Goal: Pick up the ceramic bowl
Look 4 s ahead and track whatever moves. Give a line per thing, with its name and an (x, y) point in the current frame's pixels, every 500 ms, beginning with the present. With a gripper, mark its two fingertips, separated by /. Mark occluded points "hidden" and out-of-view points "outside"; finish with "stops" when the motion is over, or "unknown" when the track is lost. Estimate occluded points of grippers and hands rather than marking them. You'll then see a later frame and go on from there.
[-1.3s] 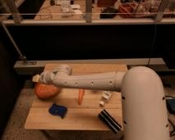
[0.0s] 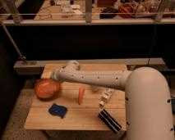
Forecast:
robot's right gripper: (59, 82)/(42, 77) (63, 83)/(47, 79) (65, 84)/(49, 80) (66, 83)/(50, 79) (65, 82)/(50, 79) (65, 81)/(49, 80) (64, 81)/(49, 81) (62, 83)/(49, 83) (57, 83)/(53, 83)

